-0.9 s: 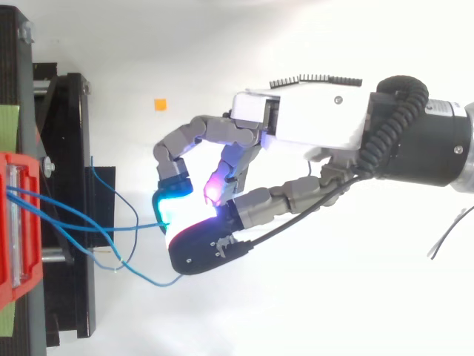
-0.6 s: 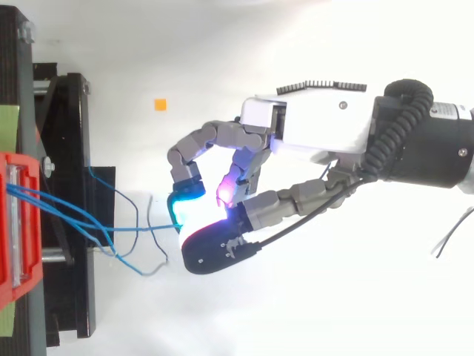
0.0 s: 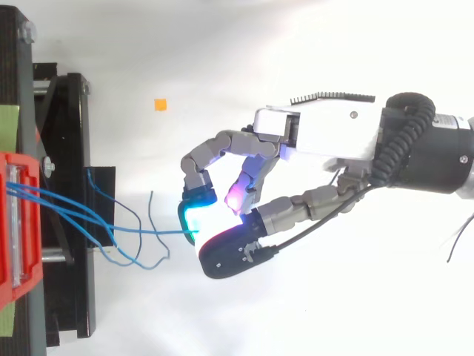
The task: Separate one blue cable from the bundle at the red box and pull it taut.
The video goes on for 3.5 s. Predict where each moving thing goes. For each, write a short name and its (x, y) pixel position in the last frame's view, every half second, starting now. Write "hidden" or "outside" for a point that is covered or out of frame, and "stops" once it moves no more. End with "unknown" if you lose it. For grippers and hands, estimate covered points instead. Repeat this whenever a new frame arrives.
blue cable: (148, 232) (148, 234) (147, 238) stops
robot's hand: (240, 241) (245, 243) (245, 247) (270, 217) (267, 209) stops

